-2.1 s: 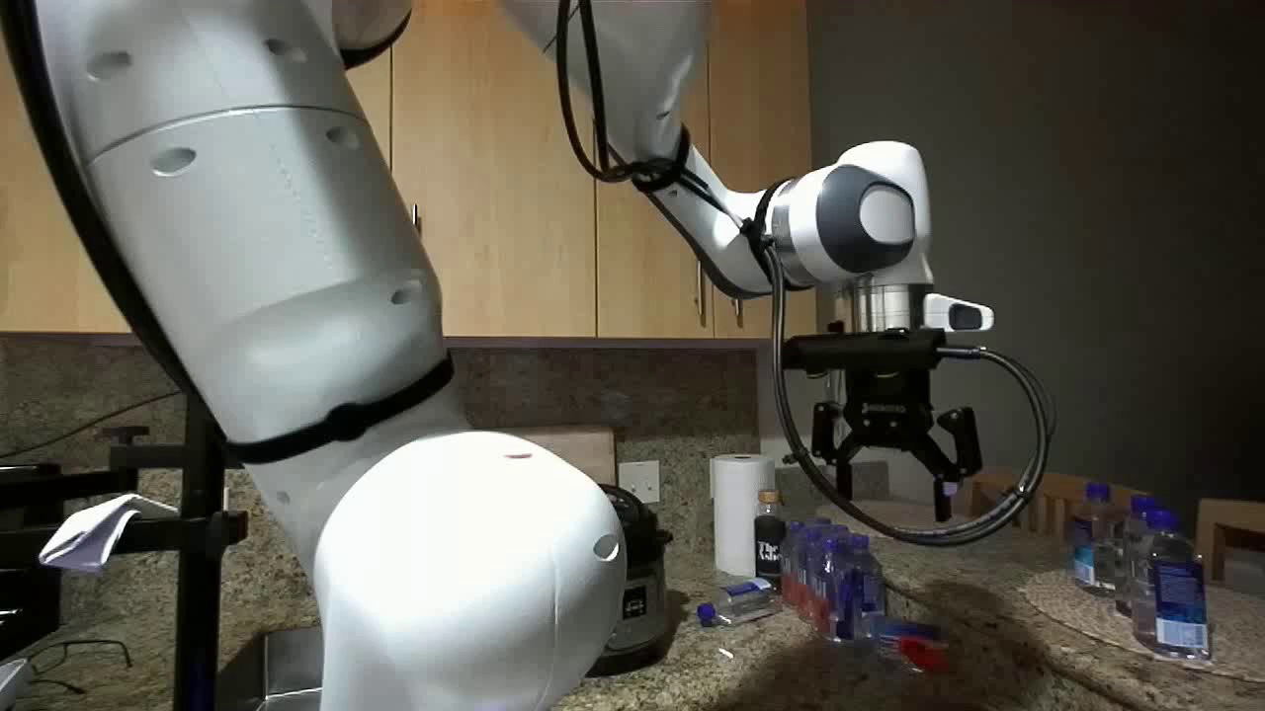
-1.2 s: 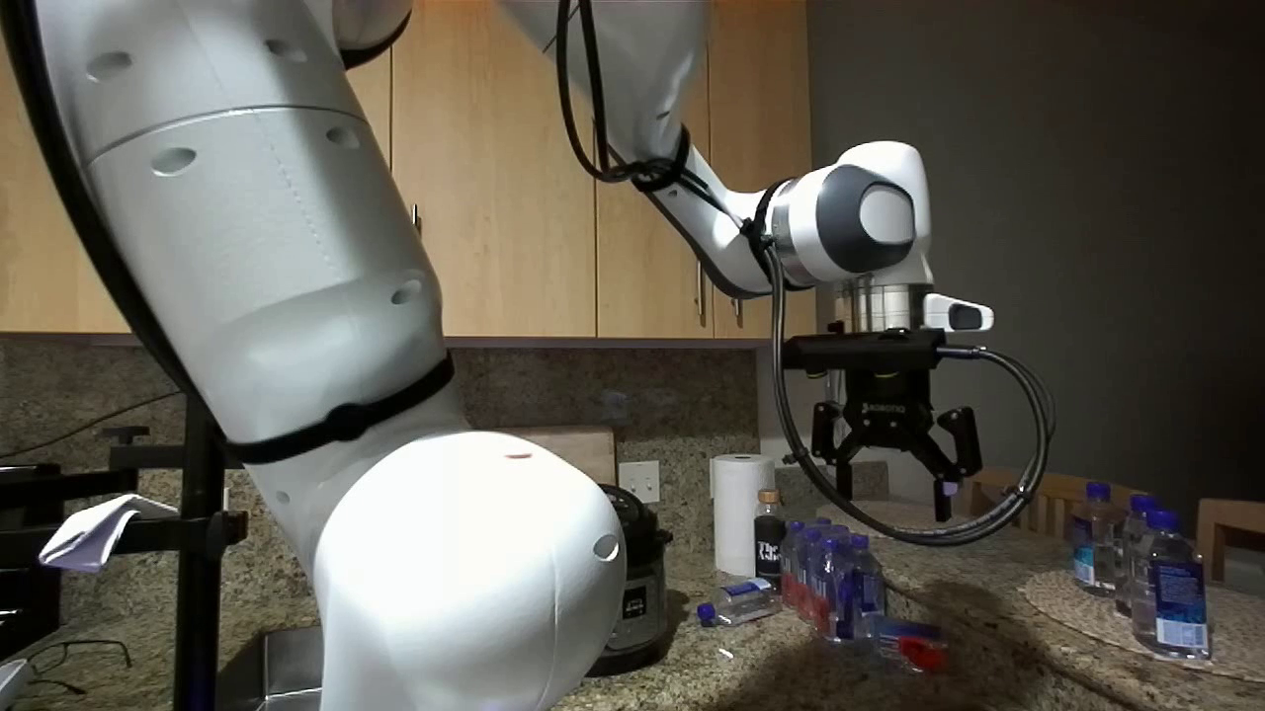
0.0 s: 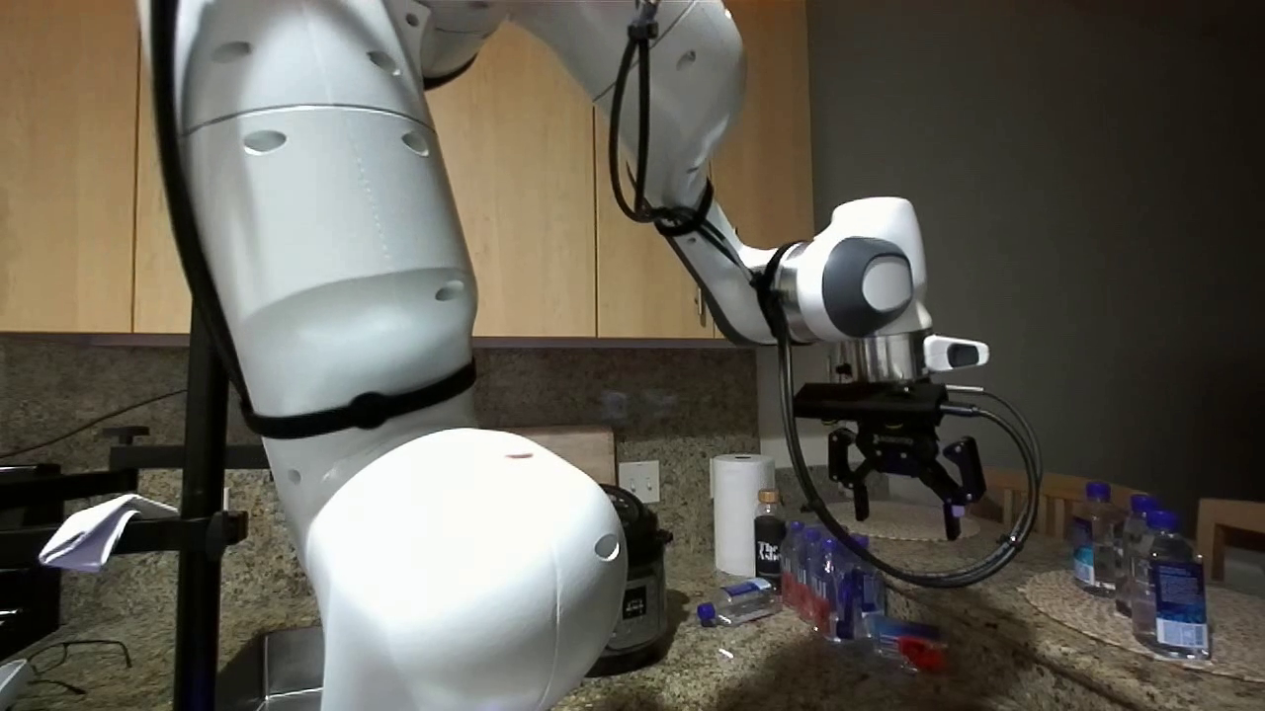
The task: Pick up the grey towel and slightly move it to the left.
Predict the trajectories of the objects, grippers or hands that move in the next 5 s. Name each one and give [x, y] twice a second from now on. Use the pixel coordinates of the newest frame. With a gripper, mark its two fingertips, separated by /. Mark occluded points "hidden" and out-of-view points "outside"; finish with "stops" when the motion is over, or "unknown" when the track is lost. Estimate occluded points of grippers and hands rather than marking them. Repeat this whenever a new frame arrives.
gripper: [950, 535]/[867, 519] [988, 590]/[907, 572] [1043, 640]/[957, 624] [1101, 686]/[1008, 665] outside/[1118, 709] outside outside outside/[1062, 692] outside/[1030, 709] outside outside

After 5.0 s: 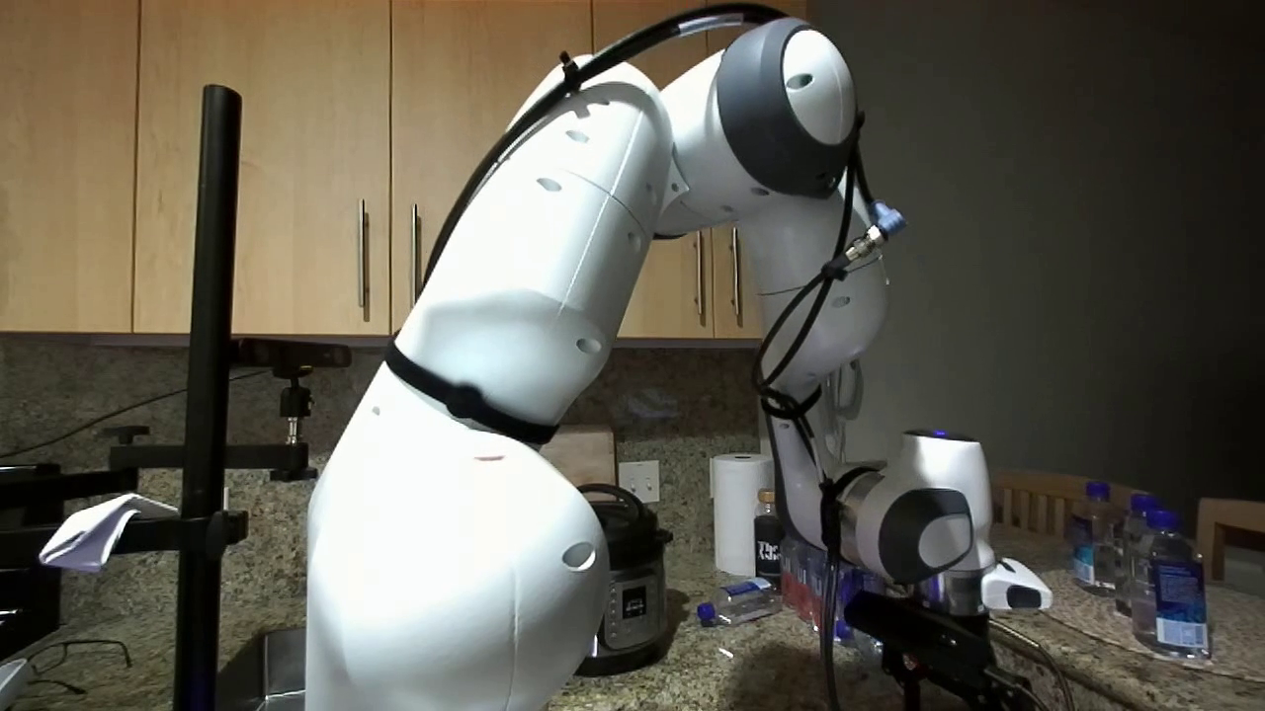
grey towel: hidden hidden hidden hidden hidden hidden hidden [936, 655] [873, 635] [804, 627] [726, 633]
gripper: outside outside outside outside outside outside [979, 657]/[970, 655] [949, 567]/[942, 566] [889, 546]/[883, 545] [831, 569]/[826, 568] [739, 576]/[735, 574]

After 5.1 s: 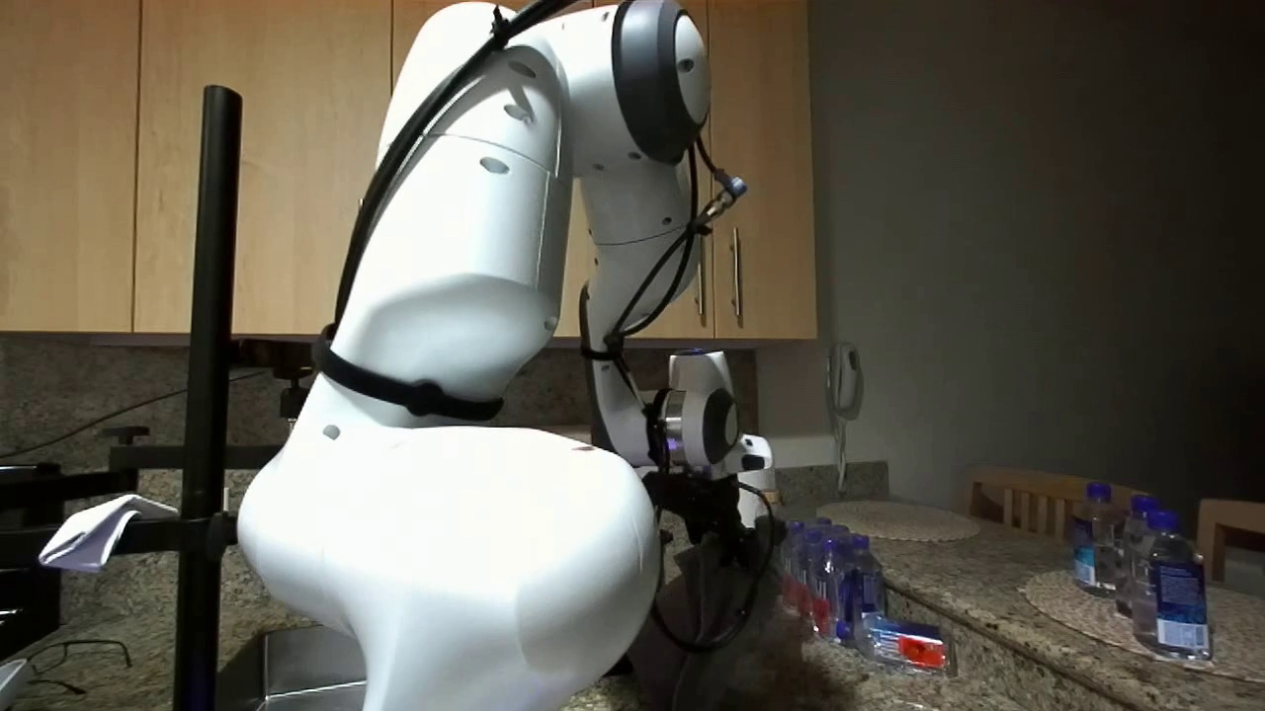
grey towel: [715, 634] [725, 619] [724, 624] [755, 633] [780, 641] [777, 651] [777, 662] stops
gripper: [729, 573]/[725, 571] [751, 542]/[748, 540] [743, 572]/[740, 571] [786, 581]/[784, 581] [806, 604]/[805, 603] [803, 620]/[802, 619] [797, 612]/[789, 605] [781, 581]/[766, 569] [750, 538]/[734, 527] [748, 521]/[732, 513] [780, 526]/[758, 518]

